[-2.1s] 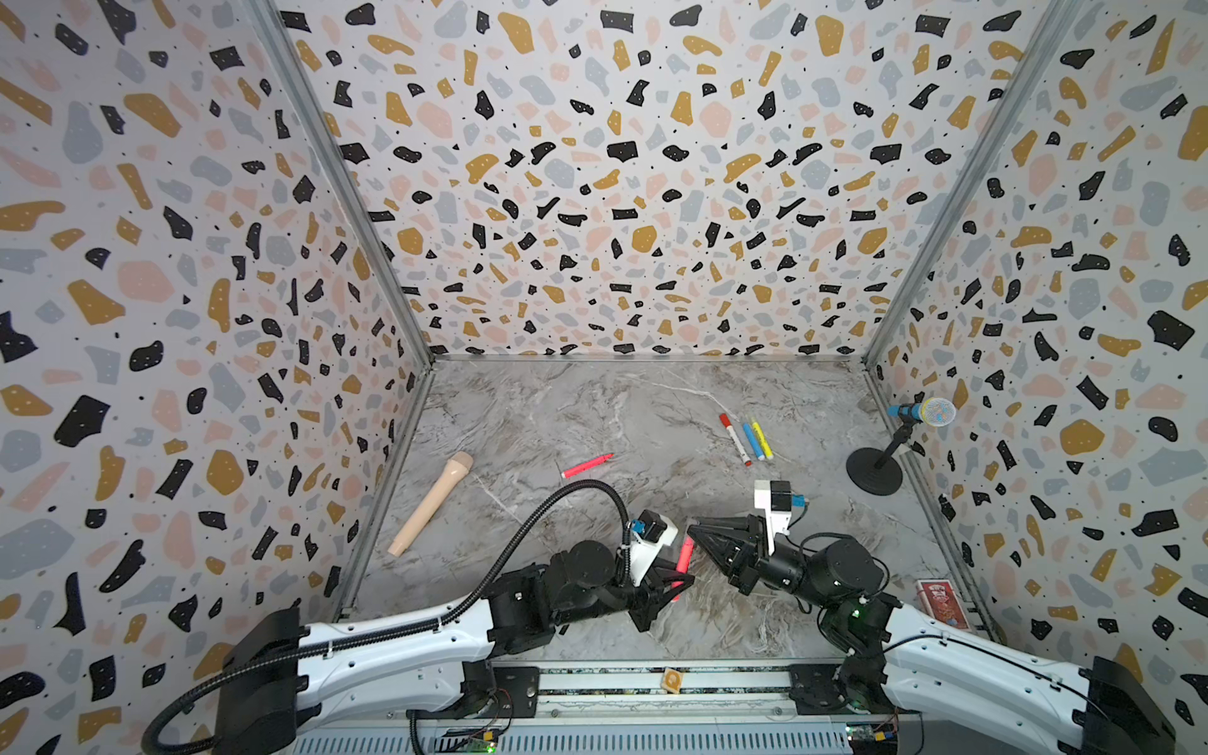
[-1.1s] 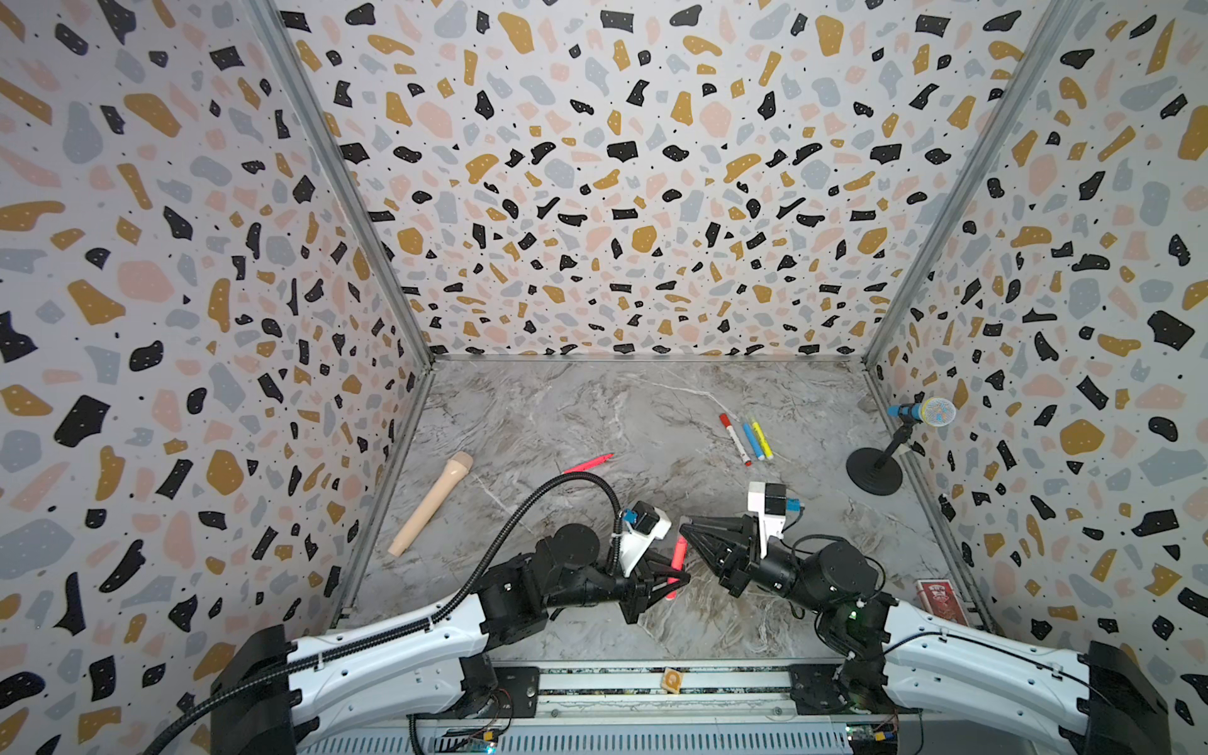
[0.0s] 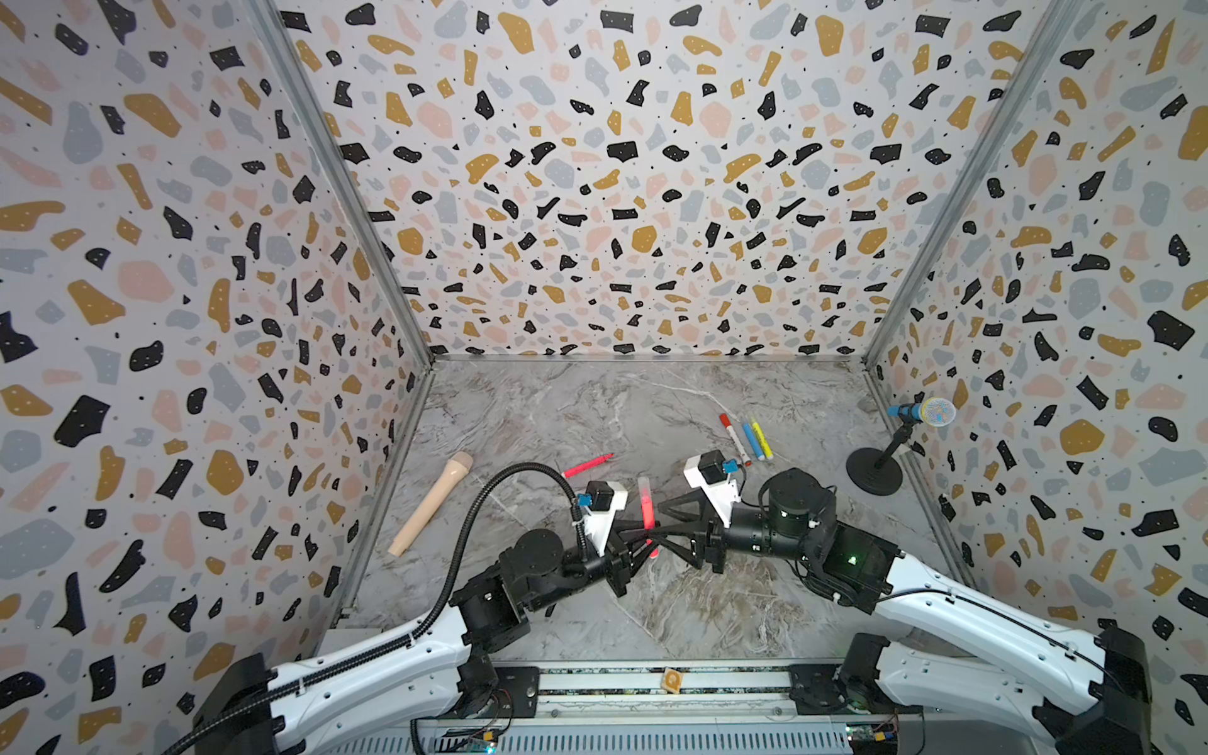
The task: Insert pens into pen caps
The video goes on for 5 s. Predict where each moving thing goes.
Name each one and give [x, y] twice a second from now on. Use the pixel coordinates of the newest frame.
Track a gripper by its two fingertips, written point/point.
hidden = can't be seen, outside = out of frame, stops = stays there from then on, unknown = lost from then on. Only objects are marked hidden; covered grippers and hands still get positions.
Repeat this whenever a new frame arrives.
pink highlighter pen: [647, 521] [647, 516] [651, 517] [665, 491] [680, 465] [693, 447] [711, 446] [729, 441] stops
left gripper: [662, 532]/[659, 542] [660, 531]/[656, 542] [662, 530]/[659, 540] [638, 524]/[645, 533] [614, 518]/[630, 526] [597, 514]/[620, 521] [588, 515]/[612, 521] stops
right gripper: [659, 506]/[653, 534] [654, 507]/[646, 531] [651, 496]/[646, 513] [663, 476]/[662, 489] [674, 455]/[678, 465] [683, 442]/[691, 448] [700, 443]/[714, 442] [713, 442]/[730, 437] [710, 445]/[730, 440] [706, 451]/[729, 445] [717, 451]/[738, 447]

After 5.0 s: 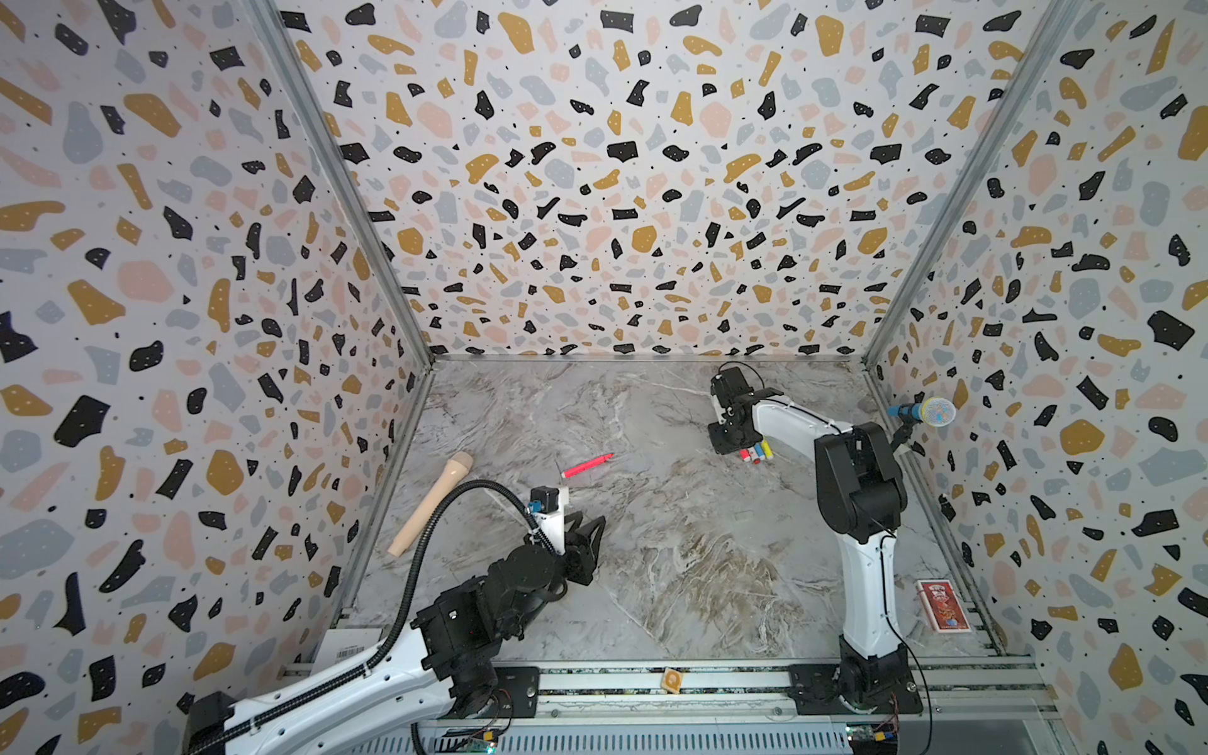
pink highlighter pen: [587, 464] [587, 464] [587, 464] [589, 464] [585, 462] hidden [630, 468] [664, 506] [672, 504] stops
left gripper: [579, 513]/[604, 519] [591, 513]/[611, 510] [581, 470]/[593, 483] [581, 459]/[587, 474] [581, 461]/[589, 478] [591, 470]/[600, 485] [615, 479]/[623, 488] [655, 521]/[663, 528] [665, 522]/[672, 530] [672, 524]/[678, 533] [675, 529]/[679, 539]
right gripper: [717, 451]/[738, 447] [715, 438]/[729, 447] [700, 462]/[723, 491] [723, 481]/[706, 498] [723, 481]/[706, 496] [723, 480]/[706, 496] [717, 489]/[698, 505] [695, 493]/[683, 508] [685, 495]/[672, 508] [681, 497]/[666, 509] [679, 503]/[666, 515]

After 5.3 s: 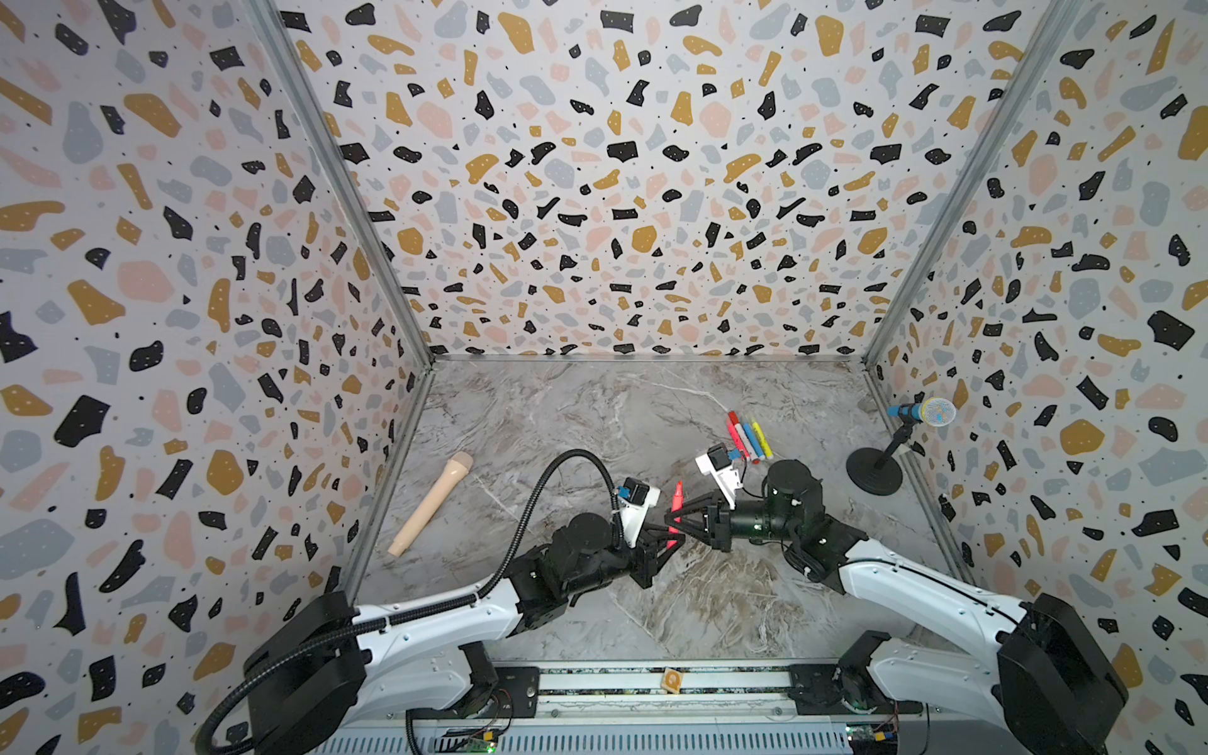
pink highlighter pen: [674, 515] [667, 515] [660, 514] [655, 515] [653, 517] [653, 517] [652, 516] [649, 515] stops
left gripper: [676, 532]/[679, 542] [669, 531]/[674, 539] [662, 531]/[669, 537] [657, 532]/[664, 538] [655, 534]/[662, 540] [655, 534]/[662, 540] [654, 533]/[661, 538] [651, 531]/[658, 538] [647, 530]/[655, 537] stops
right gripper: [678, 506]/[666, 519] [703, 496]/[694, 507] [728, 487]/[721, 495] [735, 489]/[730, 496] [731, 498]/[725, 505] [729, 508]/[724, 516] [714, 503]/[708, 510] [686, 510]/[681, 519] [662, 515]/[658, 525] [650, 519]/[651, 532] [641, 528]/[647, 543]

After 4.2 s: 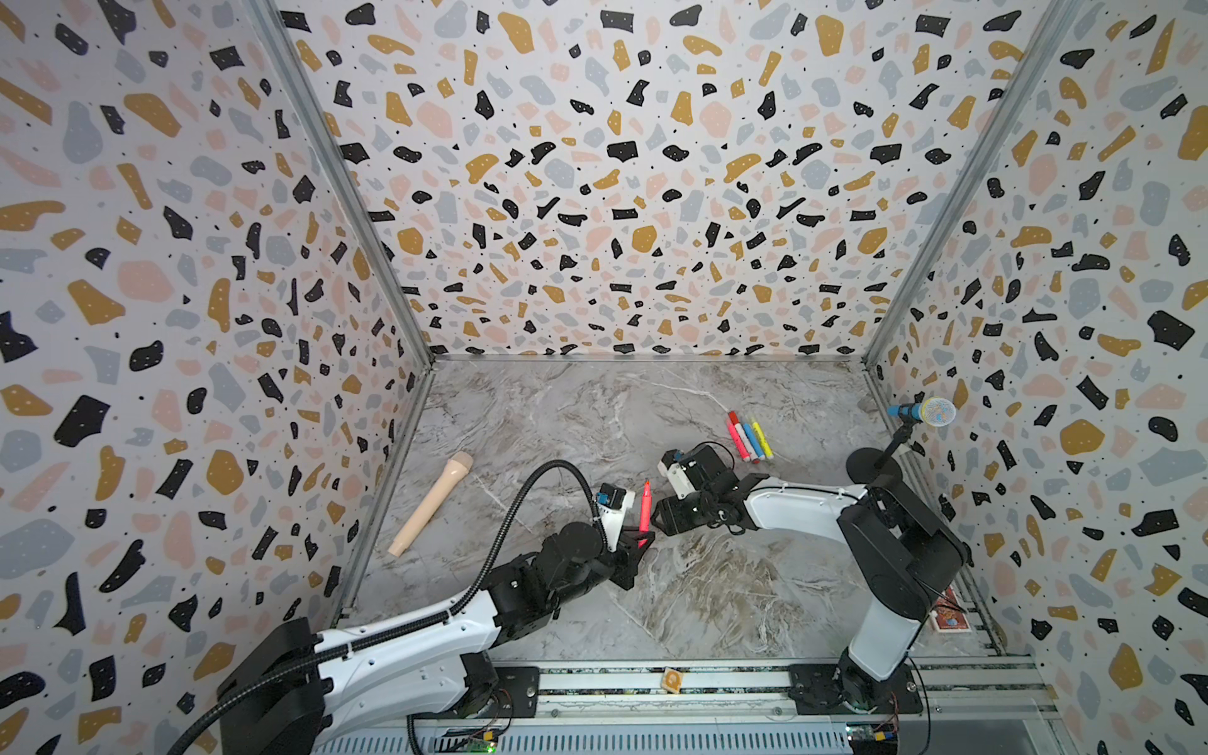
right gripper: [655, 513]/[653, 525] [646, 523]/[649, 536] [638, 532]/[646, 547] [638, 538]/[651, 555] [642, 542]/[657, 557] [646, 535]/[662, 551] [653, 528]/[667, 545] [659, 525]/[673, 541] [653, 517]/[666, 532] [659, 515]/[672, 530] [646, 519]/[659, 534]

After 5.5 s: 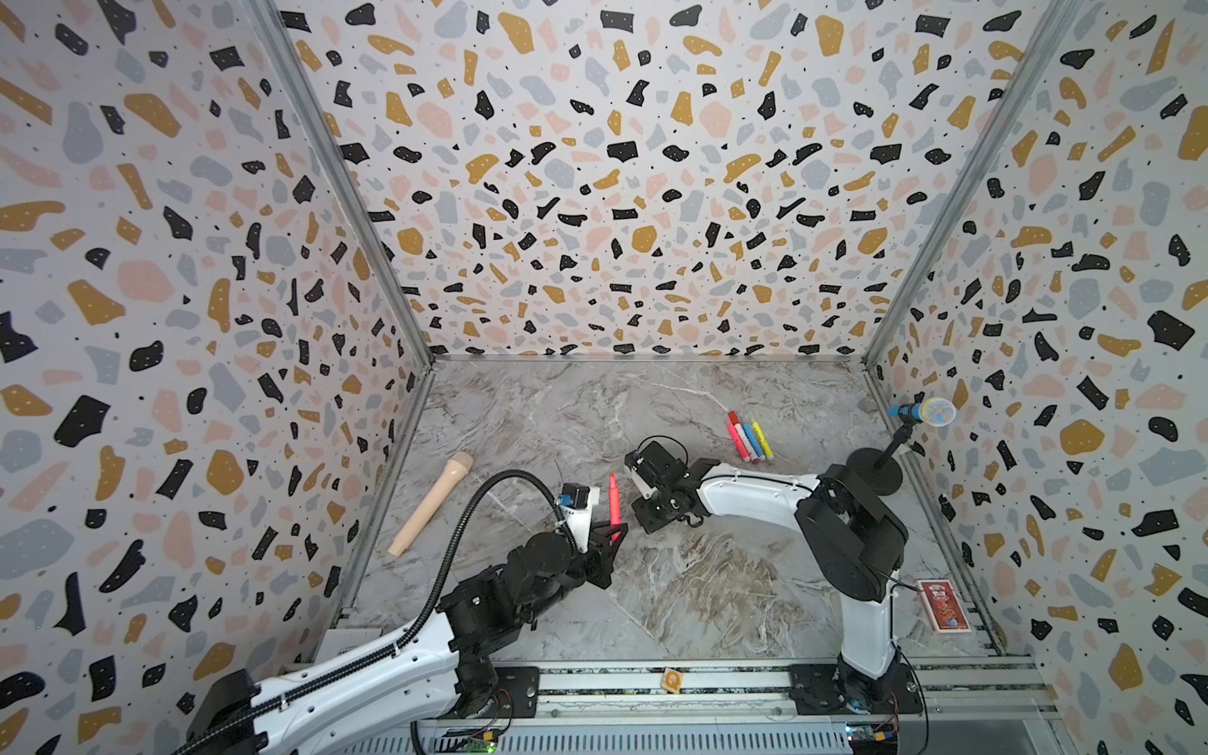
pink highlighter pen: [613, 510] [613, 515] [639, 529] [681, 552] [692, 551] [693, 547] [693, 544] [693, 547] [691, 551] [684, 527] [687, 530]
translucent pen cap: hidden hidden hidden [689, 470] [693, 482] [693, 495] [693, 496] [695, 506] [695, 513] [684, 495] [686, 498]
left gripper: [619, 523]/[629, 528] [617, 530]/[625, 536] [642, 545]/[649, 551] [684, 569]/[689, 576] [696, 569]/[701, 577] [697, 566]/[702, 574] [698, 561]/[704, 568] [698, 562]/[704, 570] [697, 564]/[702, 572] [692, 547]/[695, 556] [695, 548]/[701, 556]
right gripper: [638, 519]/[649, 532] [640, 519]/[651, 532] [658, 501]/[664, 513] [685, 470]/[683, 480] [695, 476]/[692, 486] [695, 489]/[691, 498] [693, 491]/[689, 498] [695, 498]/[691, 506] [695, 506]/[689, 513] [692, 499]/[688, 523] [692, 461]/[687, 483]

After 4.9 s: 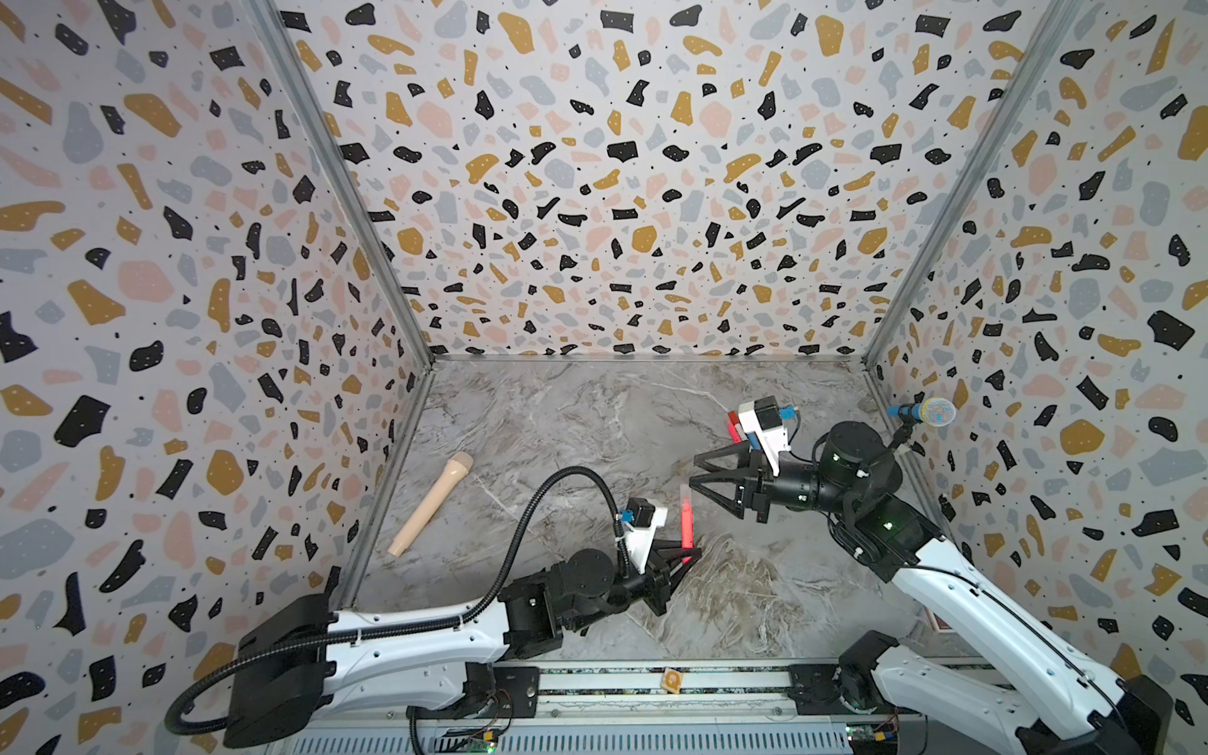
pink highlighter pen: [687, 528] [691, 540] [691, 540] [689, 545] [678, 561] [672, 564] [670, 561] [664, 509] [661, 508] [671, 511] [685, 483]
translucent pen cap: [685, 496] [691, 510] [692, 510] [693, 513] [689, 533] [683, 536] [677, 532] [666, 479] [659, 478] [671, 481] [687, 453]
left gripper: [695, 547]/[700, 555] [697, 555]/[702, 562] [697, 555]/[702, 562] [695, 558]/[701, 566] [682, 573]/[684, 582] [676, 576]/[678, 585] [675, 572]/[677, 582] [670, 525]/[672, 534] [669, 523]/[672, 533] [673, 525]/[676, 537] [638, 508]/[661, 521]
right gripper: [695, 459]/[689, 481] [678, 478]/[674, 496] [678, 486]/[674, 498] [676, 494]/[672, 503] [677, 507]/[674, 522] [673, 512]/[670, 525] [669, 512]/[665, 525] [680, 511]/[670, 536] [684, 502]/[675, 530] [671, 502]/[662, 519] [679, 481]/[676, 489]

